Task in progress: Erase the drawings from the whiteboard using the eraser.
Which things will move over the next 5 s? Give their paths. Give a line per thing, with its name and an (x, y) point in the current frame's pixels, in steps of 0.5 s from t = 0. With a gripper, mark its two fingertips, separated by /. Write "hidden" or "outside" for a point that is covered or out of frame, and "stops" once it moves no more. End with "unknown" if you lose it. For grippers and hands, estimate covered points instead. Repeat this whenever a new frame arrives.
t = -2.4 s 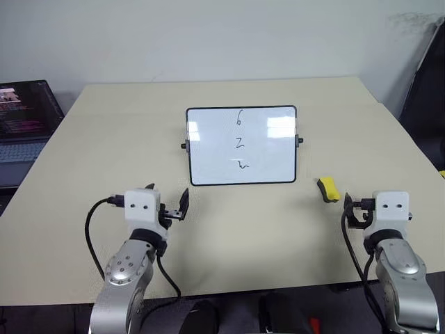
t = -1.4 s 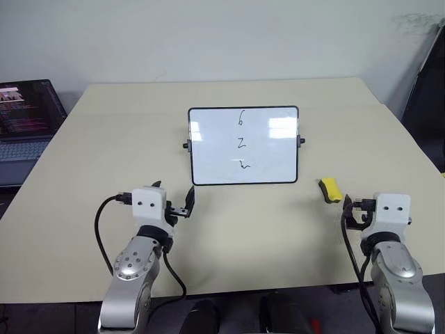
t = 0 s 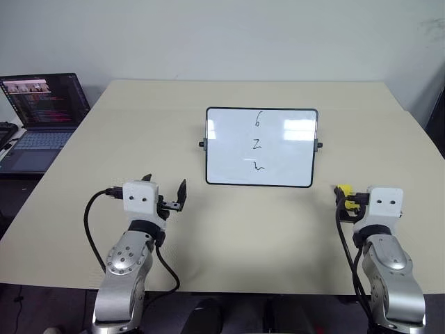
yellow and black eraser: (346, 197) (346, 197) (346, 198) (345, 197) (344, 196) (343, 196) (343, 196) (343, 196) (339, 162) (312, 128) (285, 109)
left gripper: (151, 174)/(185, 179) (173, 166)/(200, 179) (197, 160)/(216, 181) (212, 162)/(225, 188) (220, 170)/(229, 198) (222, 174)/(231, 203) (222, 173)/(231, 202) (222, 172)/(231, 201) (218, 170)/(228, 199) (203, 154)/(219, 180) (197, 151)/(217, 173)
right gripper: (338, 189)/(374, 192) (336, 185)/(370, 186) (332, 181)/(364, 178) (330, 183)/(360, 178) (326, 186)/(356, 182) (323, 187)/(353, 186) (328, 189)/(351, 188) (334, 189)/(349, 188) (329, 157)/(345, 155) (304, 127)/(318, 121) (278, 111)/(292, 104)

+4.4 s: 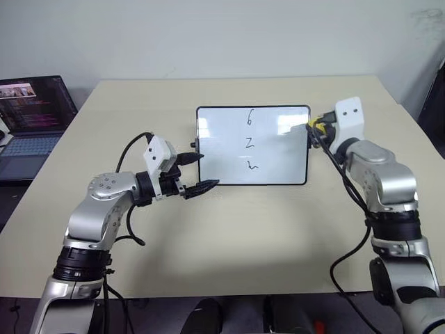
yellow and black eraser: (318, 132) (289, 111) (268, 102) (255, 100) (250, 104) (249, 108) (247, 114) (244, 125) (248, 120) (252, 113) (249, 114)
left gripper: (204, 155)/(220, 181) (197, 152)/(217, 174) (196, 150)/(218, 170) (196, 148)/(218, 168) (195, 147)/(218, 167) (195, 146)/(218, 166) stops
right gripper: (309, 130)/(324, 125) (282, 112)/(296, 105) (261, 105)/(275, 98) (248, 104)/(262, 96) (243, 108)/(257, 100) (242, 111)/(256, 103) (241, 117)/(254, 109) (238, 129)/(251, 120) (242, 124)/(255, 116) (246, 116)/(259, 108) (243, 116)/(256, 108)

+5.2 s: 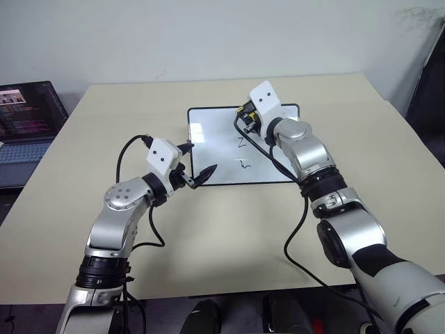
yellow and black eraser: (248, 115) (250, 118) (249, 118) (244, 120) (243, 119) (243, 116) (254, 116) (259, 115) (267, 121) (275, 126) (280, 130)
left gripper: (194, 145)/(217, 164) (196, 143)/(218, 163) (197, 143)/(220, 164) (196, 144)/(219, 165) (197, 145)/(219, 165) (198, 145)/(220, 165) (198, 143)/(220, 164) (199, 142)/(222, 162) (201, 147)/(224, 167) (203, 152)/(225, 173) (203, 157)/(225, 177)
right gripper: (241, 117)/(254, 109) (243, 119)/(256, 111) (242, 119)/(255, 111) (237, 121)/(251, 112) (236, 120)/(249, 112) (236, 117)/(250, 109) (248, 117)/(261, 109) (252, 116)/(265, 109) (259, 121)/(273, 114) (267, 127)/(280, 119) (271, 131)/(285, 123)

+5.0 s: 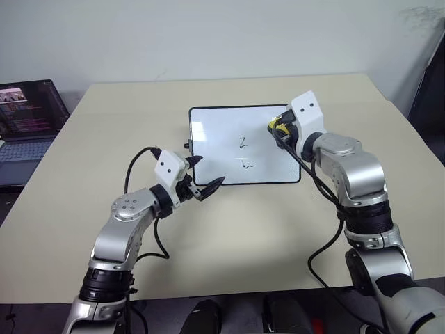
yellow and black eraser: (280, 130) (259, 125) (252, 127) (248, 134) (243, 143) (243, 149) (247, 154) (266, 147) (290, 138) (294, 148) (277, 139)
right gripper: (271, 131)/(285, 123) (252, 127)/(266, 118) (246, 130)/(259, 122) (242, 138)/(255, 129) (239, 148)/(250, 138) (238, 153)/(250, 143) (242, 158)/(254, 148) (261, 151)/(273, 142) (284, 141)/(297, 133) (286, 148)/(300, 141) (270, 142)/(284, 134)

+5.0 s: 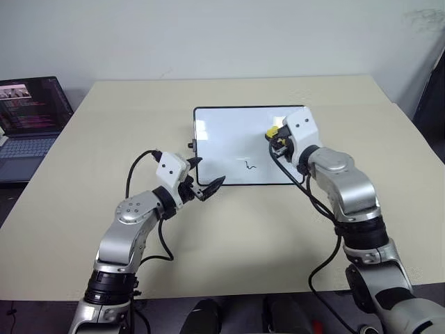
yellow and black eraser: (277, 139) (256, 131) (251, 152) (249, 168) (249, 175) (253, 169) (261, 158) (262, 159) (265, 165) (264, 168) (262, 169)
left gripper: (202, 159)/(226, 176) (203, 168)/(225, 186) (203, 166)/(225, 184) (202, 166)/(225, 184) (203, 164)/(226, 182) (204, 162)/(227, 180) (205, 159)/(228, 177) stops
right gripper: (270, 142)/(284, 134) (250, 135)/(263, 126) (246, 157)/(258, 148) (245, 174)/(256, 164) (246, 180)/(256, 170) (249, 175)/(260, 164) (257, 163)/(268, 153) (258, 165)/(269, 154) (261, 170)/(272, 160) (259, 173)/(270, 163) (258, 175)/(269, 165)

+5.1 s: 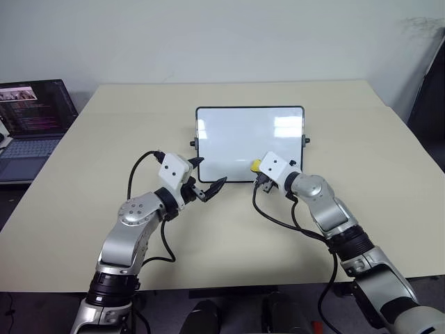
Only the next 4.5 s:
yellow and black eraser: (261, 170) (272, 162) (277, 158) (309, 160) (333, 168) (337, 181) (332, 184) (330, 188) stops
left gripper: (204, 158)/(227, 177) (209, 158)/(232, 177) (211, 159)/(234, 176) (231, 169)/(247, 192) (245, 180)/(255, 210) (254, 189)/(258, 223) (252, 184)/(257, 219) (252, 184)/(257, 219) (250, 183)/(256, 216) (211, 167)/(232, 187)
right gripper: (257, 175)/(268, 165) (267, 166)/(279, 157) (271, 162)/(284, 153) (302, 160)/(316, 153) (324, 165)/(339, 161) (327, 177)/(343, 173) (322, 180)/(338, 176) (321, 184)/(337, 180) (316, 183)/(345, 179) (337, 170)/(369, 170)

